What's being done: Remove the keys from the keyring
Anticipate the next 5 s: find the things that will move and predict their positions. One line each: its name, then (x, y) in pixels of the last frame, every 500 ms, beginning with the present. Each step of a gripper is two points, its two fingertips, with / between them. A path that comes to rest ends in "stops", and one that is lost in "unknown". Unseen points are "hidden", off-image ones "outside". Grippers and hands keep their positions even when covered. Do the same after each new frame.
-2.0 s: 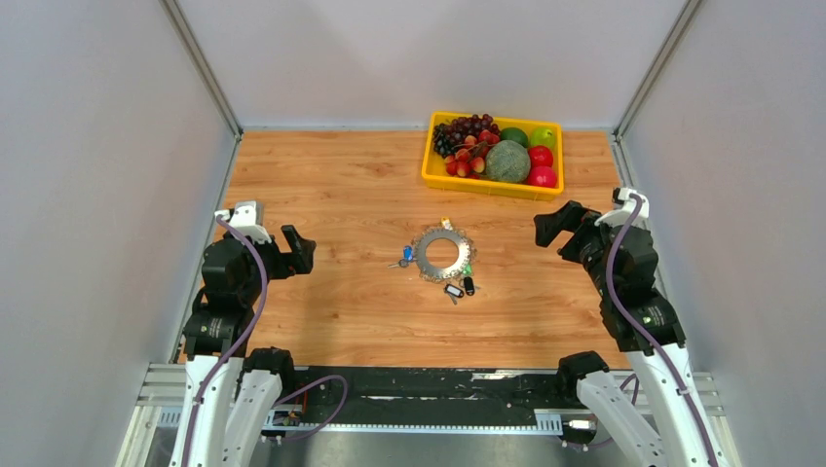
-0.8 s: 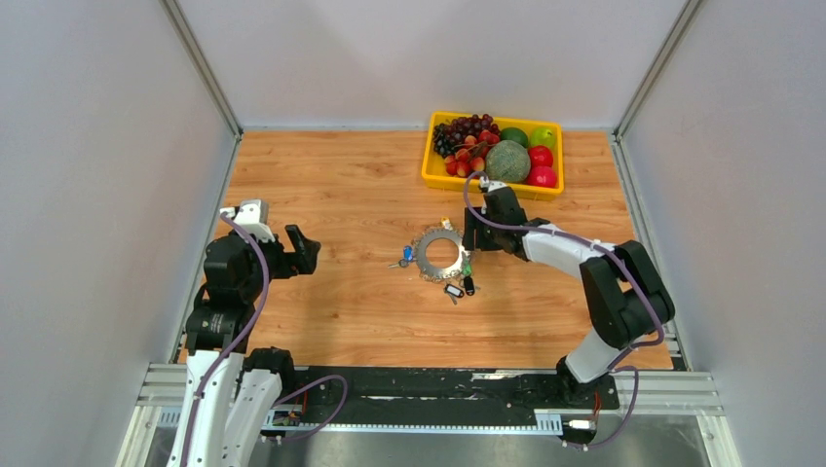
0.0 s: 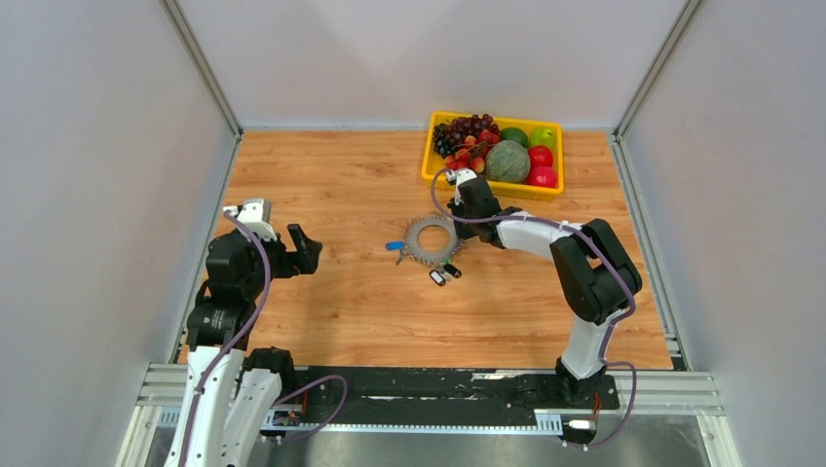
large metal keyring with tagged keys: (432, 241) (436, 237) (444, 254) (436, 243) (428, 239) (417, 235) (418, 254) (420, 279) (427, 283) (416, 285) (425, 226)
robot's left gripper: (285, 246)/(320, 244) (323, 249)/(349, 247) (382, 233)/(404, 245) (397, 235)/(418, 265) (407, 233)/(425, 261) (416, 236)/(416, 236) (404, 249)/(404, 249) (411, 287)/(411, 287) (410, 290)/(410, 290) (408, 275)/(409, 293) (360, 225)/(388, 253)
robot's right gripper: (459, 227)/(459, 227) (452, 213)/(452, 213) (448, 216)/(448, 216) (441, 206)/(441, 206) (431, 201)/(431, 201) (419, 206)/(430, 204) (446, 233)/(468, 208) (442, 265)/(445, 236) (446, 283)/(443, 254) (436, 282)/(436, 281) (442, 232)/(443, 231)

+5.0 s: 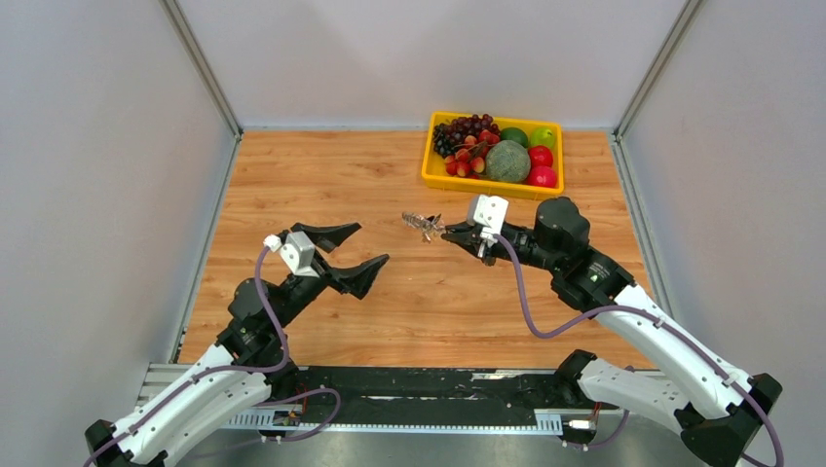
large metal keyring with tagged keys: (425, 226) (411, 208) (403, 213) (403, 216) (406, 227) (411, 240) (413, 244) (420, 229) (414, 222) (409, 215) (407, 214)
robot's left gripper: (360, 225)/(388, 253) (394, 230)/(414, 262) (407, 224)/(420, 256) (409, 237)/(409, 238) (401, 244)/(401, 244) (400, 254)/(400, 254) (392, 255)/(395, 259) (375, 250)/(392, 278) (392, 234)/(408, 264) (405, 212)/(422, 244) (413, 214)/(421, 231)
robot's right gripper: (443, 232)/(443, 232) (429, 212)/(429, 211) (423, 221)/(423, 220) (420, 221)/(420, 220) (424, 234)/(424, 233) (431, 244)/(431, 243) (432, 248)/(433, 247) (438, 232)/(438, 232) (436, 220)/(436, 219) (428, 221)/(429, 220) (427, 222)/(427, 222)

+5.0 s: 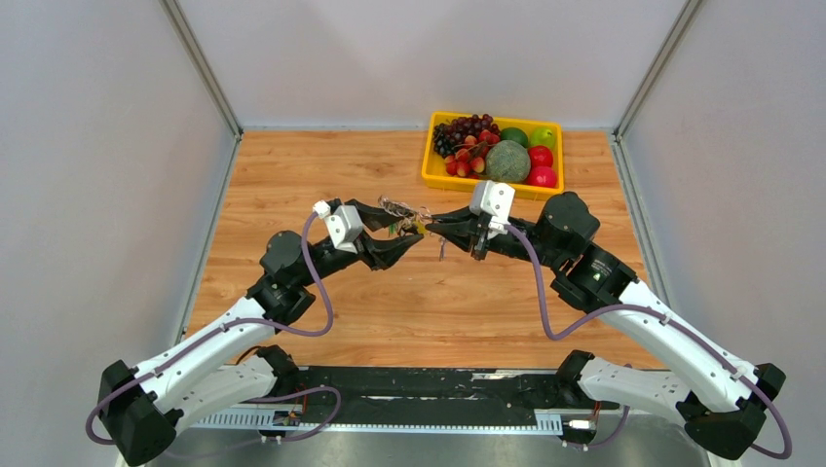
large metal keyring with tagged keys: (407, 214) (407, 214) (415, 232) (419, 249) (387, 268) (381, 301) (383, 294) (398, 289) (394, 289) (403, 290) (393, 292)
robot's left gripper: (412, 212)/(422, 233) (417, 221)/(417, 221) (412, 240)/(412, 240) (395, 243)/(395, 243) (378, 260)/(378, 260) (383, 269)/(383, 269) (383, 264)/(383, 264) (384, 264)/(384, 264) (381, 264)/(381, 264) (380, 263)/(380, 263) (391, 258)/(391, 258)
robot's right gripper: (427, 222)/(428, 221) (428, 221)/(428, 220) (433, 227)/(433, 226) (431, 257)/(437, 239) (424, 271)/(427, 256) (406, 266)/(406, 251) (400, 269)/(399, 254) (391, 269)/(390, 255) (385, 264)/(385, 264) (395, 260)/(395, 260) (401, 260)/(401, 260)

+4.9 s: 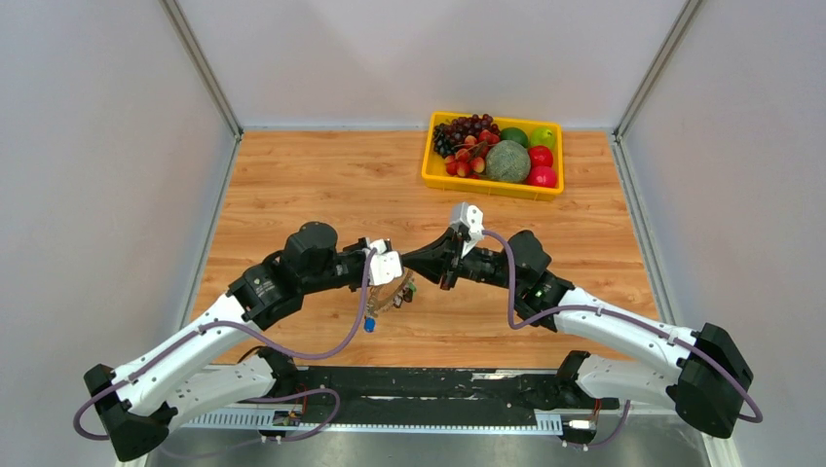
robot's right gripper: (399, 259)/(399, 259) (407, 267)/(407, 267) (398, 272)/(401, 260) (391, 276)/(392, 264) (386, 280)/(387, 270) (384, 279)/(385, 273) (388, 274)/(388, 274) (393, 265)/(393, 265) (396, 263)/(396, 262) (399, 267)/(404, 254) (388, 276)/(391, 267)

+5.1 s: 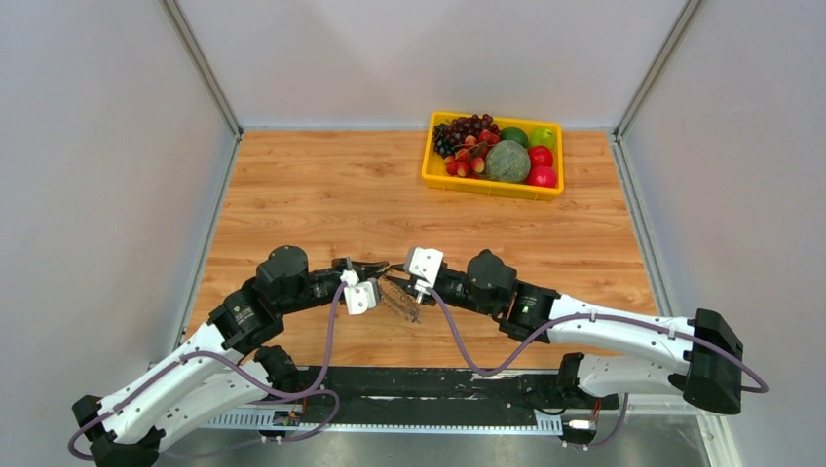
robot's right gripper: (387, 276)/(390, 268) (390, 270)/(390, 270) (399, 266)/(399, 266) (397, 252)/(408, 241) (391, 273)/(398, 258) (387, 278)/(390, 271) (390, 274)/(390, 274) (403, 260)/(404, 259) (389, 271)/(394, 261) (384, 277)/(386, 272) (392, 272)/(392, 272)

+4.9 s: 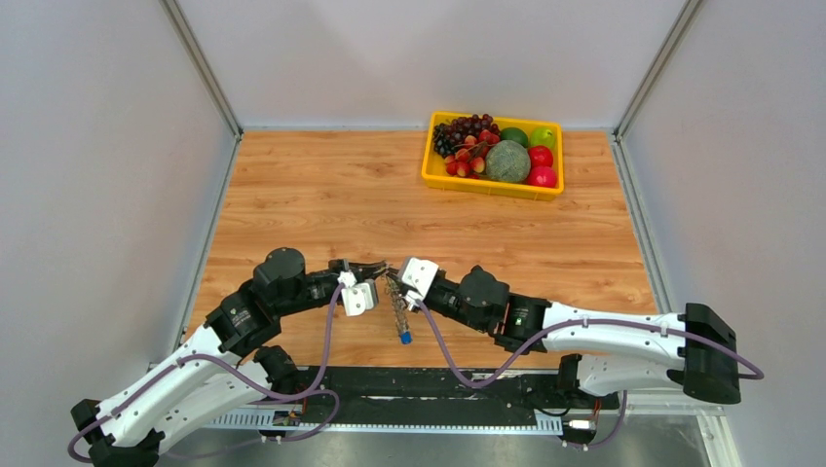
large metal keyring with tagged keys: (396, 303) (399, 295) (400, 300) (401, 294) (391, 296) (385, 300) (390, 289) (369, 278) (367, 285) (368, 281) (365, 287)
robot's left gripper: (385, 268)/(385, 268) (386, 265)/(386, 265) (387, 262)/(387, 262) (386, 263)/(386, 263) (385, 265)/(385, 265) (385, 266)/(385, 266) (384, 263)/(384, 263) (362, 251)/(362, 251) (352, 263)/(352, 263) (355, 266)/(355, 266) (359, 272)/(359, 272)
robot's right gripper: (388, 272)/(388, 272) (392, 269)/(392, 269) (390, 261)/(390, 261) (396, 265)/(396, 265) (405, 270)/(410, 265) (393, 284)/(398, 273) (399, 278)/(405, 267) (416, 281)/(425, 267) (412, 286)/(420, 272) (384, 300)/(389, 286) (370, 285)/(375, 273)

